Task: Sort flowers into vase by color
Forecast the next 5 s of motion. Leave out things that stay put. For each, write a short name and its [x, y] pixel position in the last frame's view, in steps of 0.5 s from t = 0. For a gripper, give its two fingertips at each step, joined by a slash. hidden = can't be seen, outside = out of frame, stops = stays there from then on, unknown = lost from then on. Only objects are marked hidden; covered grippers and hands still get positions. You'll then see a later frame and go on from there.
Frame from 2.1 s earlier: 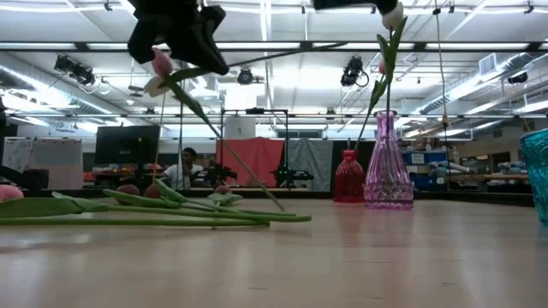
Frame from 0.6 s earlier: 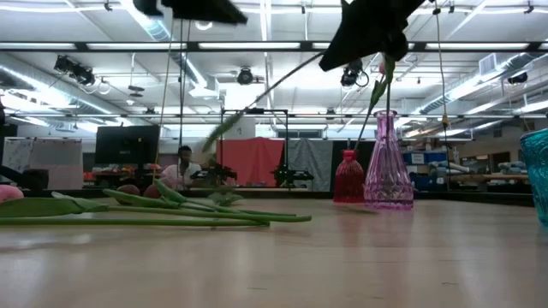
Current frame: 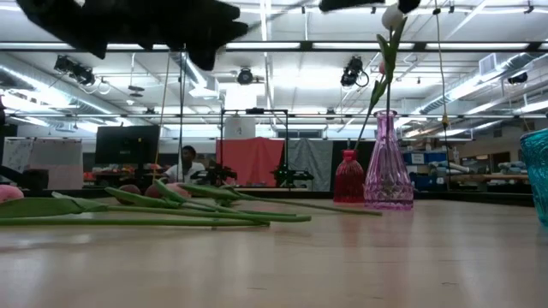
white tulip: [255, 26] hidden hidden hidden hidden [278, 30] [303, 27] [300, 22] [336, 3] [409, 7] [383, 7]
robot's left gripper: [248, 26]/[240, 11] outside outside [269, 34]/[269, 33] [266, 15]/[266, 14] [290, 27]/[290, 27] [313, 21]/[313, 21] [315, 22]/[311, 14] [290, 26]/[283, 14] [273, 67]/[265, 55] [269, 72]/[262, 61]
robot's right gripper: [323, 8]/[324, 8] outside outside outside/[314, 15] outside outside outside/[289, 1] outside outside outside outside

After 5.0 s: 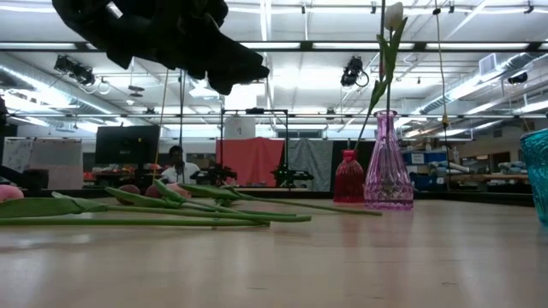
white tulip: [383, 7] [384, 7] [392, 29] [401, 51] [399, 67] [397, 79] stops
pink tulip: [257, 199] [257, 199] [257, 199] [257, 199] [257, 199] [257, 199] [257, 199] [257, 199] [257, 199] [247, 189] [235, 163]
white tulip: [389, 90] [389, 90] [386, 93] [384, 96] [385, 100] stops
robot's left gripper: [269, 72]/[262, 61] [269, 72]/[262, 61] [269, 74]/[262, 62] [261, 96]/[255, 85] [249, 98]/[241, 88] [238, 81]/[225, 69] [231, 84]/[215, 72] [229, 163]/[220, 164] [253, 191]/[244, 197] [243, 202]/[240, 205] [221, 164]/[219, 165]
robot's right gripper: outside outside outside [399, 19]/[406, 22] [417, 2]/[427, 12] outside outside/[344, 19] [313, 76]/[316, 92] [312, 80]/[315, 94] [312, 82]/[316, 95] [320, 101]/[324, 110]

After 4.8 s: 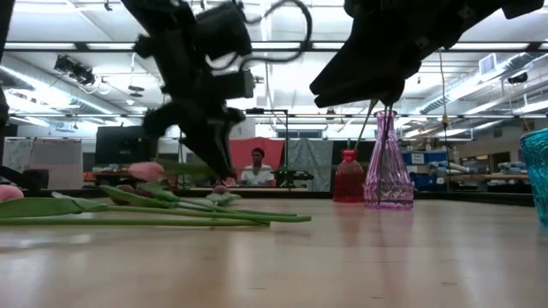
pink tulip: [235, 172] [234, 150] [234, 139] [247, 153] [253, 114] [249, 32] hidden [235, 7] [257, 26] [282, 45] [301, 56]
robot's left gripper: [228, 176]/[226, 177] [221, 152]/[219, 152] [230, 146]/[229, 146] [237, 142]/[227, 143] [240, 139]/[225, 130] [259, 60]/[251, 47] outside [251, 0]/outside [271, 28]/[271, 27] [309, 57]/[309, 56] [314, 63]/[315, 63]
robot's right gripper: [315, 89]/[319, 102] [326, 108]/[329, 116] [340, 124]/[340, 126] [345, 137]/[345, 137] [334, 120]/[334, 120] [321, 31]/[322, 32] [303, 7]/[304, 8] [297, 13]/[298, 15] outside outside outside

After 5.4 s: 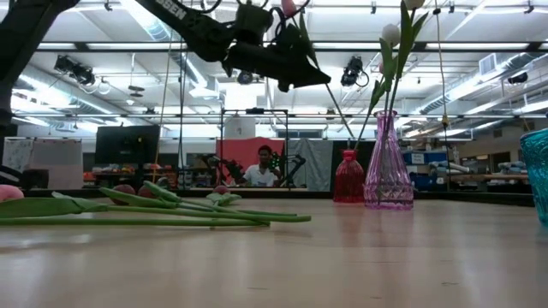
pink tulip: [316, 64] [318, 78] [321, 90] [329, 101] [335, 106] [333, 105] [331, 100] [331, 97] [335, 102] [342, 106] [353, 106]
robot's left gripper: [331, 81]/[331, 81] [327, 89]/[327, 88] [330, 96]/[330, 96] [340, 106]/[340, 106] [349, 115]/[349, 115] [330, 133]/[331, 132] [318, 125]/[315, 126] [316, 125]/[312, 126] [334, 108]/[335, 113] [332, 114]/[332, 118] [312, 99]/[312, 100]
robot's right gripper: outside outside outside outside outside outside outside outside outside [333, 20]/[339, 22] outside

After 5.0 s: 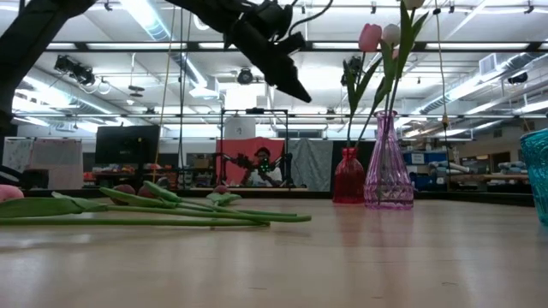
pink tulip: [128, 209] [128, 209] [128, 209] [128, 209] [128, 209] [128, 209] [128, 209] [128, 209] [136, 161] [182, 95] [238, 47]
robot's left gripper: [312, 99]/[312, 100] [277, 70]/[274, 69] [223, 85]/[217, 84] [202, 100]/[193, 99] [209, 165]/[203, 167] [141, 182]/[124, 178] [144, 186]/[129, 186] [126, 208]/[107, 211] [105, 203]/[103, 203] [211, 69]/[211, 69] [238, 51]/[238, 51]
robot's right gripper: outside outside outside outside outside outside outside outside outside outside outside/[348, 10]

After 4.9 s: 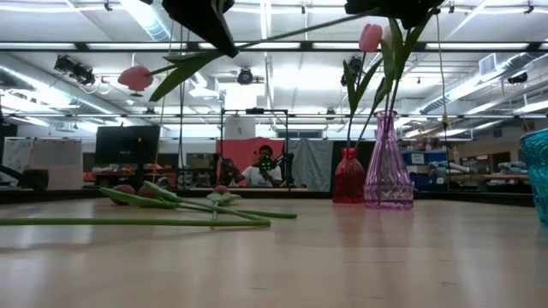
pink tulip: [235, 50] [247, 38] [247, 37] [250, 38] [260, 42] [278, 30] hidden hidden hidden hidden [292, 17]
robot's left gripper: [235, 56]/[234, 56] [248, 42]/[248, 42] [248, 44]/[248, 44] [250, 42]/[250, 42] [260, 22]/[255, 18] [277, 42]/[271, 27] outside outside outside [318, 4]/[318, 4] [297, 30]/[297, 30]
robot's right gripper: outside/[348, 9] [349, 2]/[349, 10] outside/[348, 6] [350, 9]/[350, 9] [348, 18]/[348, 18] outside outside outside outside outside outside

